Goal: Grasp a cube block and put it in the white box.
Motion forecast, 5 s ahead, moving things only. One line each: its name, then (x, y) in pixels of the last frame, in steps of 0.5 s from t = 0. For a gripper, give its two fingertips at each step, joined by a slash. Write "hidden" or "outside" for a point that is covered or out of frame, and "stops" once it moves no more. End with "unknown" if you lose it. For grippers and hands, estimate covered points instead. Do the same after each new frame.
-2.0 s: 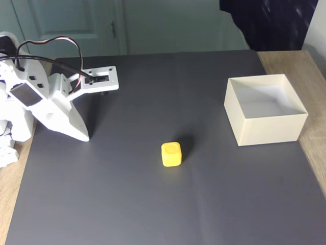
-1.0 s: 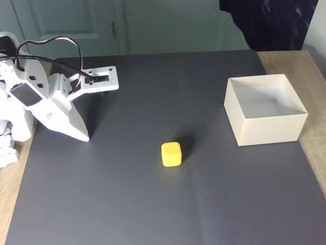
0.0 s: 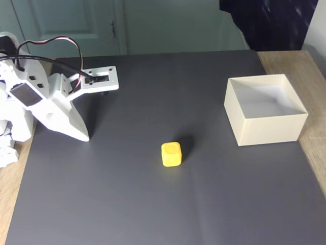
gripper: (89, 140)/(89, 140) (89, 140)/(89, 140) (89, 140)/(89, 140) (89, 140)/(89, 140) (88, 143)/(89, 143) (100, 140)/(101, 139) (144, 131)/(147, 129) (178, 145)/(185, 140) (182, 155)/(207, 140) (174, 172)/(200, 158) (175, 175)/(201, 161)

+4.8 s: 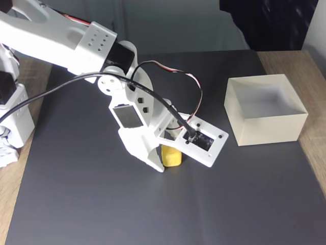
yellow cube: (172, 154) (173, 152) (175, 153) (176, 155) (182, 140) (203, 70) (252, 46) (275, 58) (270, 70) (279, 123) hidden
gripper: (173, 177)/(199, 164) (177, 170)/(202, 155) (176, 169)/(193, 160) (170, 168)/(180, 162) (177, 150)/(187, 144) (201, 85)/(208, 74) (259, 43)/(265, 30) (285, 69)/(291, 57) (282, 85)/(288, 73) (288, 88)/(301, 63) (258, 75)/(259, 74)

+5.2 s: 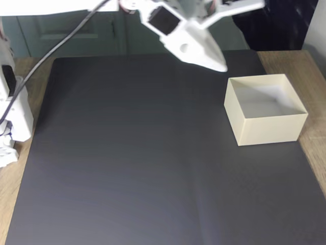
gripper: (235, 67)/(235, 67) (188, 68)/(188, 68) (153, 82)/(154, 82) (142, 86)/(143, 86) (132, 103)/(132, 103) (103, 133)/(103, 133) (90, 138)/(90, 138) stops

